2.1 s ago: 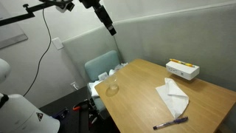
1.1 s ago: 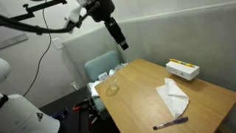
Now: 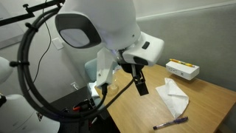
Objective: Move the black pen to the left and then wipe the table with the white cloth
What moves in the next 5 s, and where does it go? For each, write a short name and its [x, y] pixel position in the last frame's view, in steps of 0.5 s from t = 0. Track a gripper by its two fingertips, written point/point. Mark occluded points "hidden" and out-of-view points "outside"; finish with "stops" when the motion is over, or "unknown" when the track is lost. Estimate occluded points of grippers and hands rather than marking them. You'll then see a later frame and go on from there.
black pen: [171, 123] [171, 123] [171, 123] [171, 123] [168, 114] [164, 100] [149, 74] [137, 60] [135, 67] [135, 71] [136, 73]
gripper: [145, 92]/[138, 74] [156, 119]/[149, 98] outside/[161, 110] outside/[168, 118] [177, 132]/[175, 128] [171, 114]/[170, 112] [149, 65]/[148, 64] [137, 58]/[136, 57] [136, 67]/[135, 67] [139, 71]/[135, 69] [142, 67]/[133, 64]

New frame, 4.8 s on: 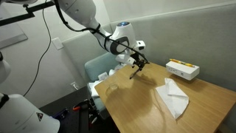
white cloth: [173, 98] [173, 98] [173, 98] [173, 98] [173, 98] [173, 98] [173, 98] [174, 98] [181, 112] [186, 129] [177, 126]
gripper: [141, 70]/[134, 67] [148, 63]/[138, 60] [163, 71]/[151, 64] [168, 87]/[156, 76] [176, 94]/[163, 82] [182, 95]/[168, 83] [181, 96]/[172, 88] [178, 93]/[177, 92] [185, 105]/[185, 105] [192, 125]/[192, 124] [162, 103]/[162, 102]

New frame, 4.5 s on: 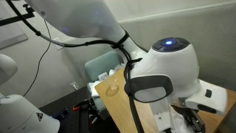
white cloth: [186, 130] [177, 126] [167, 122] [163, 123] hidden [161, 123] [152, 104] [152, 82] [158, 69] [161, 75] [161, 76]
gripper: [191, 124]/[191, 124] [160, 101]/[160, 101] [150, 95]/[150, 95] [165, 117]/[165, 117] outside [158, 113]/[158, 113] [146, 96]/[146, 95] [149, 69]/[149, 69] [148, 61]/[148, 61] [150, 73]/[150, 73] [150, 76]/[147, 73]

